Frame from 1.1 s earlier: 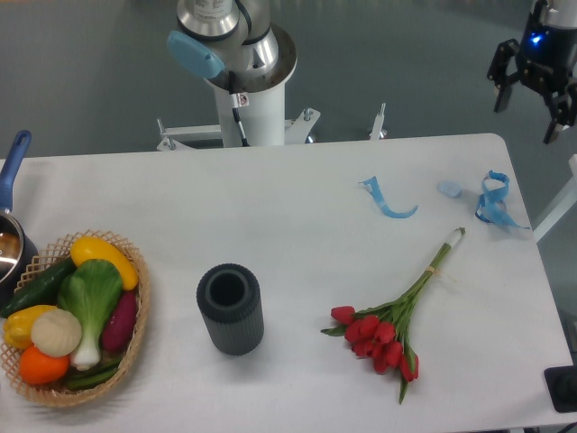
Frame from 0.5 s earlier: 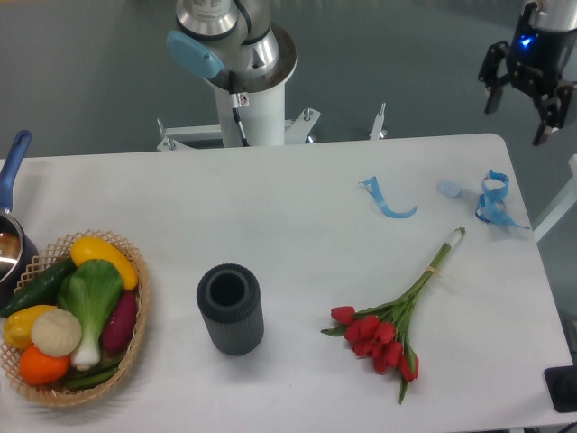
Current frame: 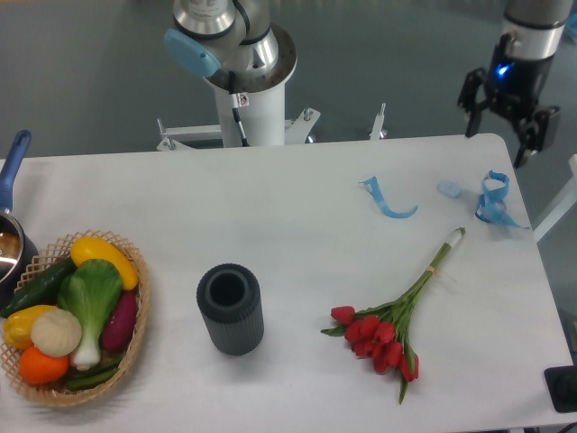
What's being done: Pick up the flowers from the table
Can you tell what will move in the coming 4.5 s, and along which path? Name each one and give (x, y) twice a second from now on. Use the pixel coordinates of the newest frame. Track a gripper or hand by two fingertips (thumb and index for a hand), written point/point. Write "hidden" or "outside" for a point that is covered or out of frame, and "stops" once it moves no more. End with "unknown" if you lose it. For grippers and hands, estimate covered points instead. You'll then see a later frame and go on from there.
red tulip bouquet: (393, 319) (393, 319) (393, 319) (393, 319) (393, 319) (394, 319) (397, 318) (401, 318) (380, 286) (368, 269)
dark gray ribbed vase: (230, 309) (230, 309) (230, 309) (230, 309) (225, 300) (222, 284) stops
human hand: outside outside outside outside (206, 334)/(264, 315) (178, 363)/(230, 345) outside outside outside outside
gripper: (520, 160)/(475, 134) (475, 211)/(430, 185) (465, 257)/(419, 232) (449, 283)/(407, 256) (433, 305)/(393, 276) (426, 311)/(389, 283) (416, 306)/(400, 295) (425, 297)/(418, 293) (410, 286)/(400, 281) (385, 230)/(373, 223)

